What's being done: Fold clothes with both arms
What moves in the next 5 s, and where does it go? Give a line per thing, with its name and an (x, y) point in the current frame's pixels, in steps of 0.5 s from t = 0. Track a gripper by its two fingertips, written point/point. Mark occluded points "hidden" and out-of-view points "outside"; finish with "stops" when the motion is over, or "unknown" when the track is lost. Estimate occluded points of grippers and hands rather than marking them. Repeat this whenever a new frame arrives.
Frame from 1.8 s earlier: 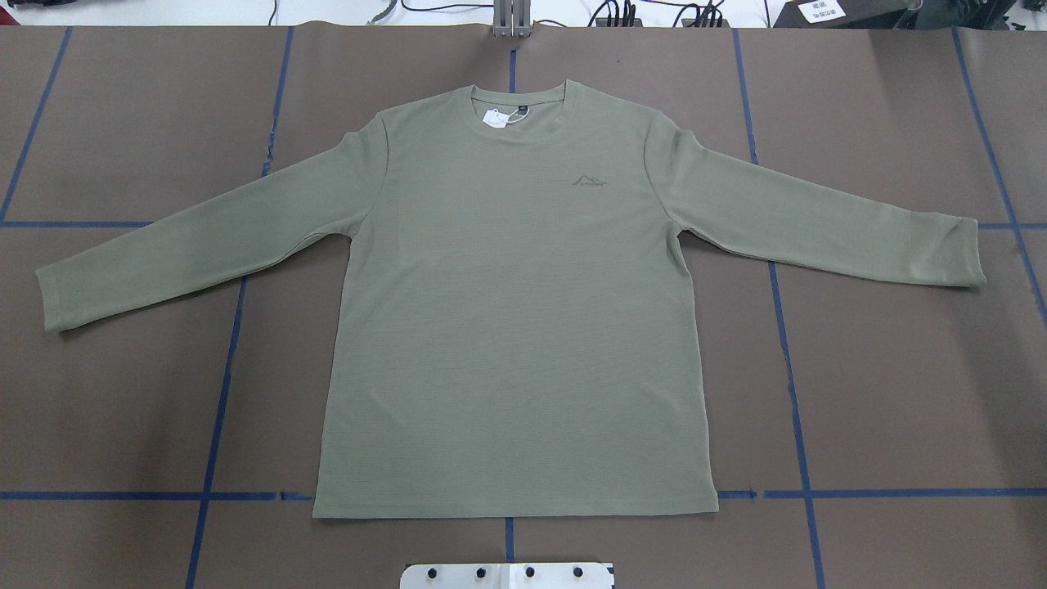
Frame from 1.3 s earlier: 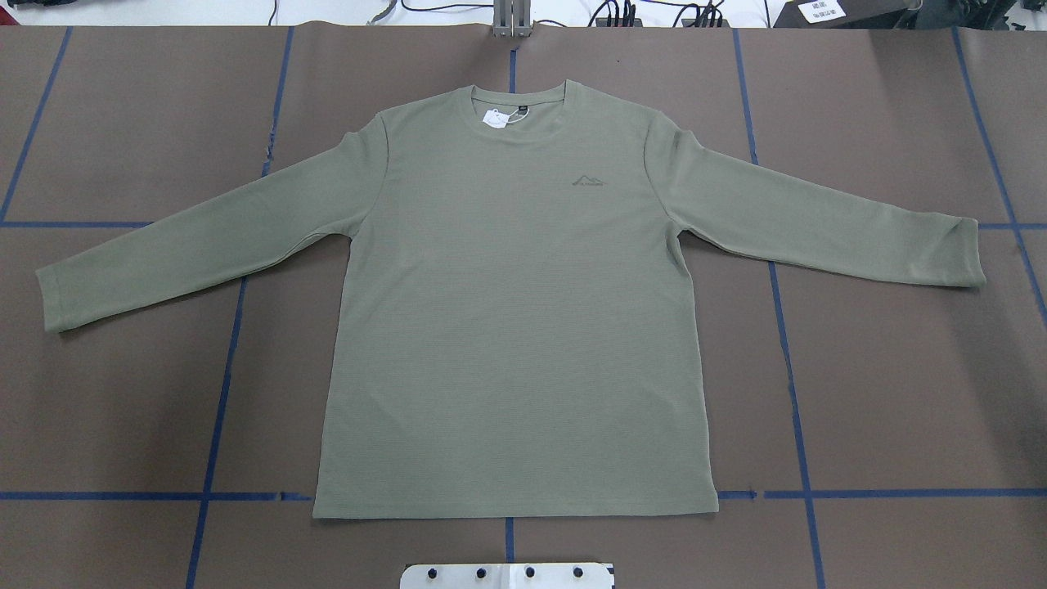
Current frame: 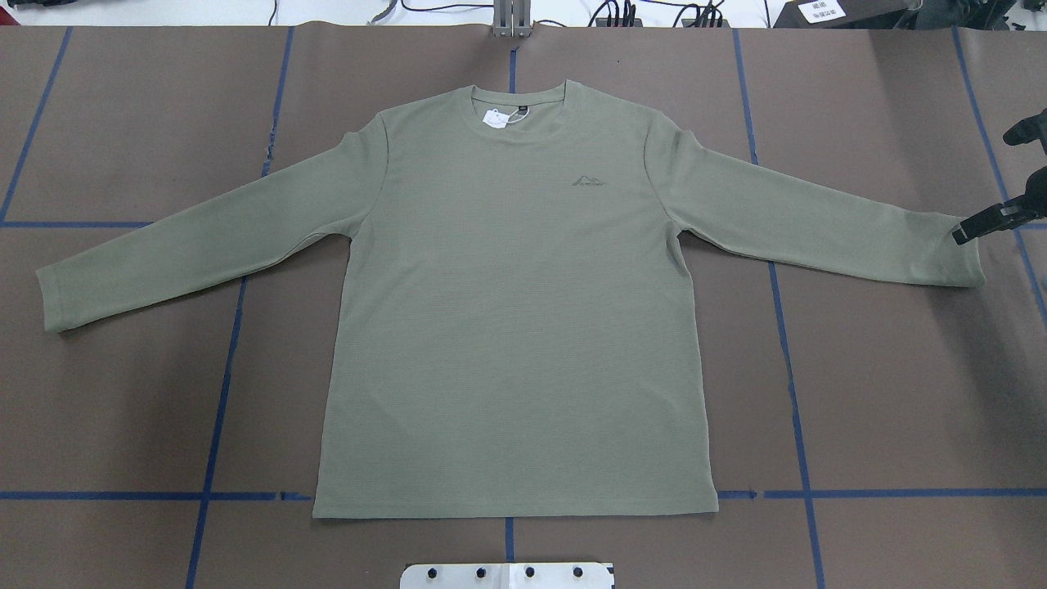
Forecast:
green long-sleeve shirt: (512, 298) (512, 298) (512, 298) (511, 298) (510, 298) (496, 298) (484, 300) (476, 301) stops
robot's right gripper: (958, 238)/(1006, 223) (950, 252)/(995, 238) (947, 256)/(985, 244) (954, 253)/(966, 250) (945, 238)/(947, 237) (834, 168)/(836, 168) (616, 119)/(619, 119) (420, 140)/(423, 140) (399, 189)/(401, 188) (352, 192)/(368, 189) (309, 188)/(374, 183)

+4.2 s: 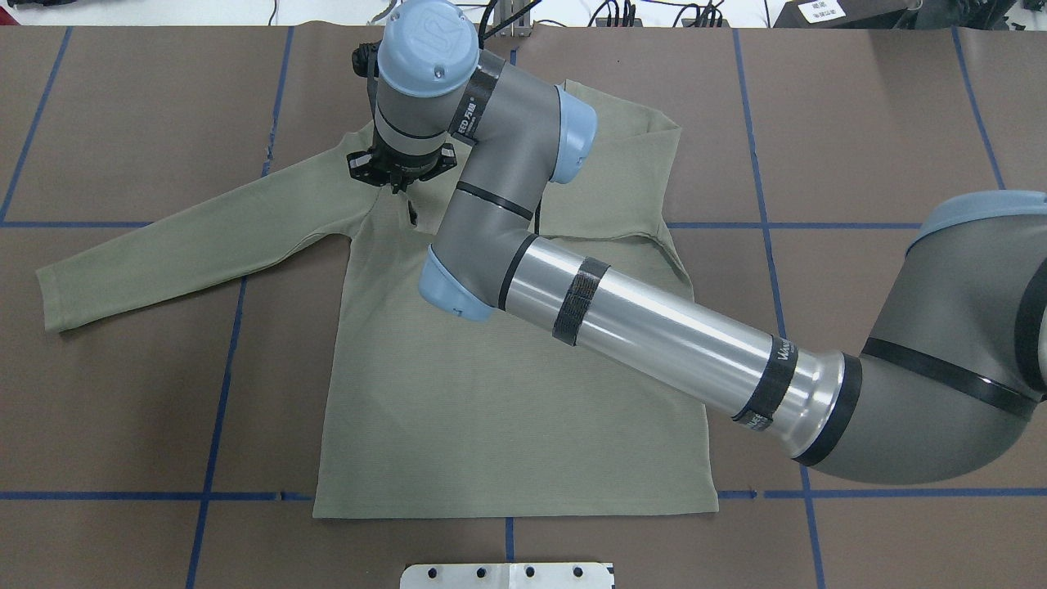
robot's left gripper: outside outside outside outside/(11, 196) outside/(58, 237) (4, 280)/(62, 264) (17, 295)/(76, 281) (26, 297)/(75, 287) (18, 301)/(72, 290) (16, 305)/(75, 292) (25, 306)/(77, 295)
robot's right gripper: (393, 192)/(396, 192) (323, 194)/(362, 189) (325, 173)/(394, 172) (480, 142)/(548, 146) (682, 125)/(750, 119) (779, 131)/(850, 121) (789, 136)/(861, 125) stops

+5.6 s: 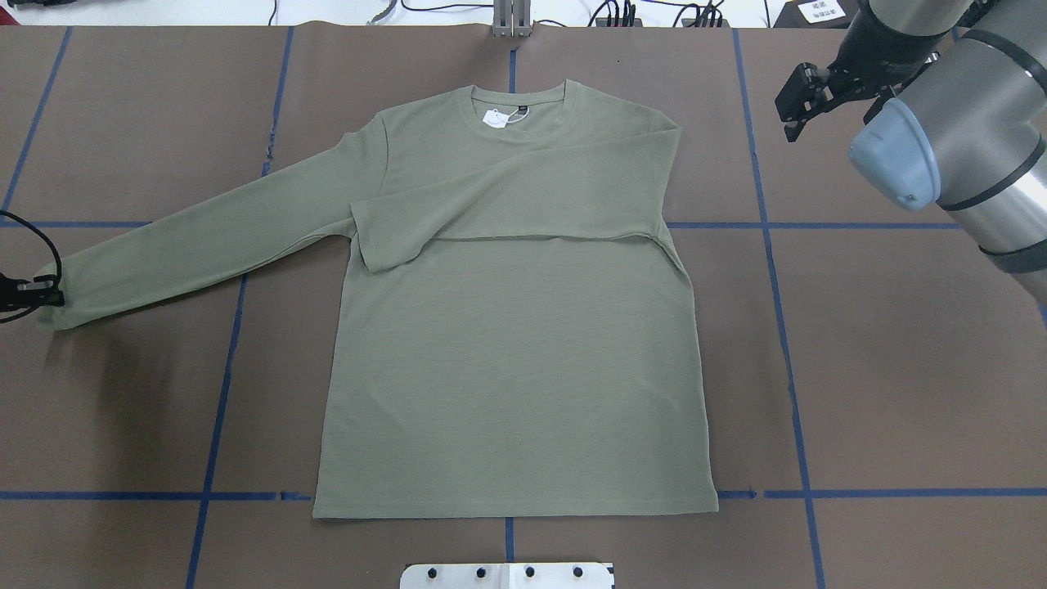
green long-sleeve shirt: (474, 303) (483, 303) (491, 304) (499, 305) (507, 307) (515, 309) stops
robot's left gripper: (56, 300)/(61, 299) (80, 288)/(82, 288) (172, 215)/(174, 215) (301, 122)/(303, 121) (500, 89)/(503, 88) (604, 160)/(606, 159) (627, 201)/(631, 198) (665, 247)/(715, 220) (612, 247)/(674, 219) (479, 258)/(542, 244) (333, 289)/(396, 292)
robot's right gripper: (791, 137)/(864, 127) (812, 154)/(885, 144) (883, 212)/(958, 201) (945, 258)/(1018, 247) (954, 267)/(1026, 258) (957, 265)/(1029, 258) (955, 263)/(1026, 256) (950, 260)/(1021, 252) (922, 245)/(992, 241) (800, 283)/(865, 288) (717, 362)/(781, 370)

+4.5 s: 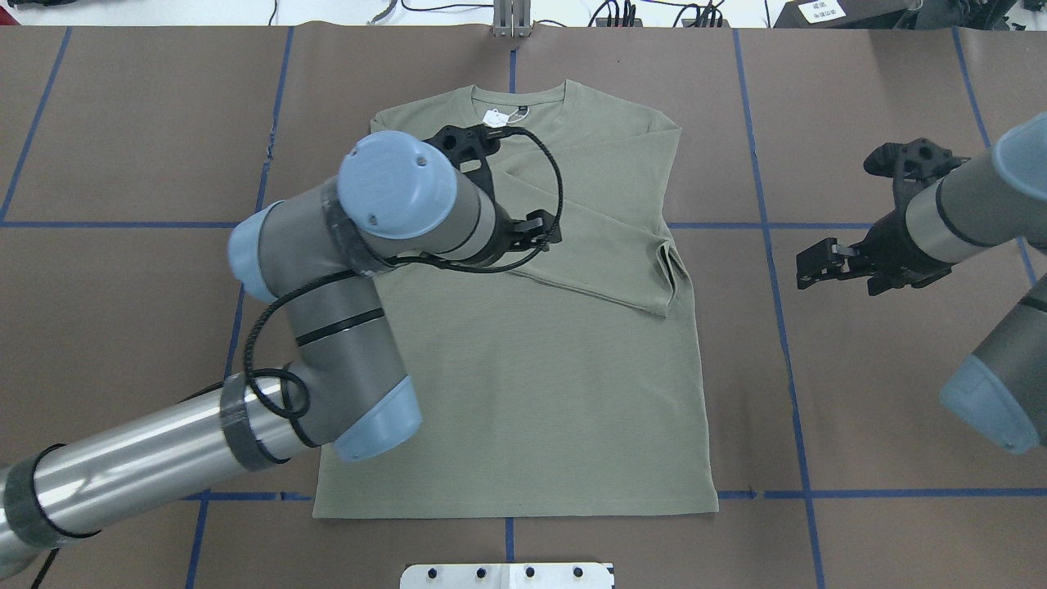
robot's left gripper: (480, 258)/(543, 244) (334, 288)/(397, 291) (264, 307)/(328, 315) (264, 305)/(329, 314) (267, 307)/(332, 316) (269, 309)/(333, 317) (269, 308)/(333, 317) (268, 308)/(333, 316) (268, 308)/(332, 316) (266, 346)/(331, 347) (292, 437)/(358, 428)
robot's right gripper: (801, 282)/(866, 288) (717, 361)/(782, 370) (683, 443)/(748, 446) (653, 483)/(714, 484) (654, 485)/(715, 485) (680, 486)/(744, 487) (682, 489)/(741, 490) (698, 492)/(716, 493) (701, 492)/(704, 492) (691, 479)/(694, 479) (692, 460)/(694, 460)

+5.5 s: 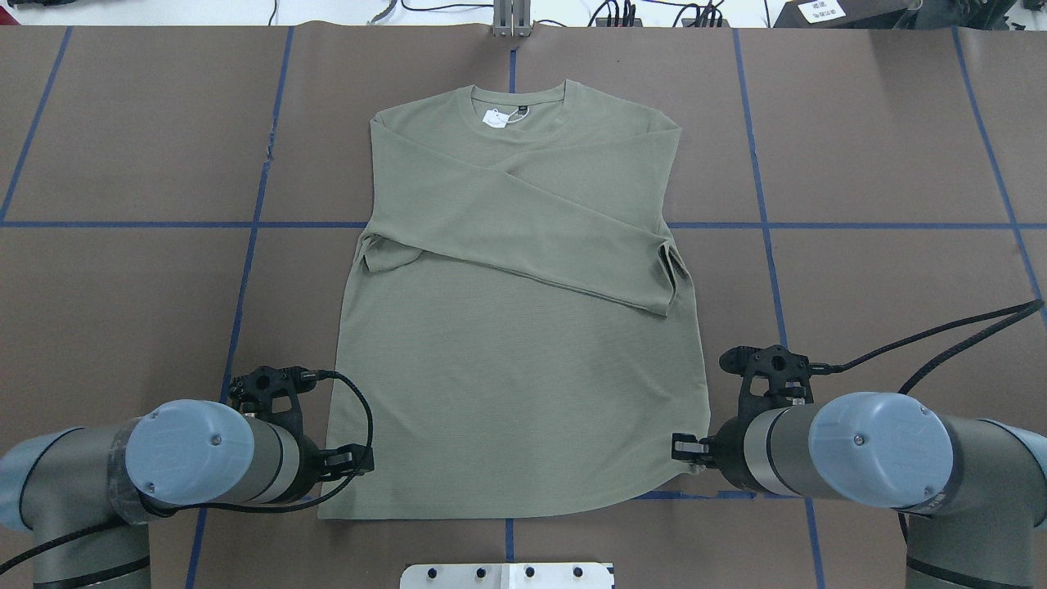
green long-sleeve shirt: (517, 306) (517, 306) (517, 305) (517, 304) (517, 302) (518, 309) (523, 344) (528, 379) (529, 356) (529, 308) (527, 287)
robot's left gripper: (293, 478)/(359, 466) (291, 498)/(357, 486) (305, 506)/(367, 494) (320, 505)/(358, 497) (339, 502)/(348, 500) (347, 498)/(351, 498) (329, 517)/(333, 516) (317, 573)/(322, 573) (313, 556)/(318, 555) (331, 361)/(335, 360) (338, 263)/(342, 261)
robot's right gripper: (694, 452)/(696, 453) (695, 448)/(698, 448) (696, 444)/(698, 444) (697, 438)/(699, 439) (701, 433)/(704, 433) (712, 430)/(715, 431) (744, 481)/(747, 482) (769, 567)/(772, 567) (750, 488)/(753, 489) (723, 350)/(725, 351) (696, 237)/(699, 238)

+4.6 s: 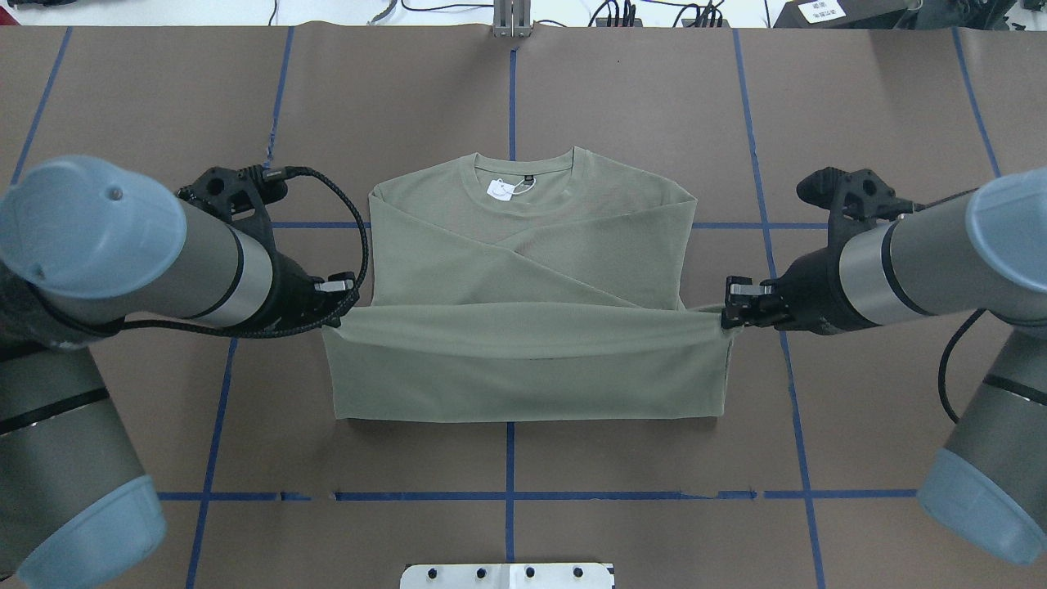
green long-sleeve shirt: (528, 294) (527, 284) (525, 272) (524, 267) stops
robot's left gripper: (331, 323)/(335, 322) (340, 248)/(344, 246) (356, 213)/(359, 212) (354, 196)/(357, 195) (351, 177)/(354, 176) (356, 173)/(359, 172) (357, 173)/(366, 169) (341, 177)/(387, 157) stops
robot's right gripper: (723, 320)/(725, 320) (689, 214)/(692, 215) (677, 160)/(679, 160) (665, 150)/(667, 151) (671, 154)/(673, 155) (671, 154)/(673, 154) (670, 154)/(674, 155) (657, 148)/(707, 164) (668, 193)/(722, 211) (663, 277)/(718, 294) (664, 303)/(719, 319)

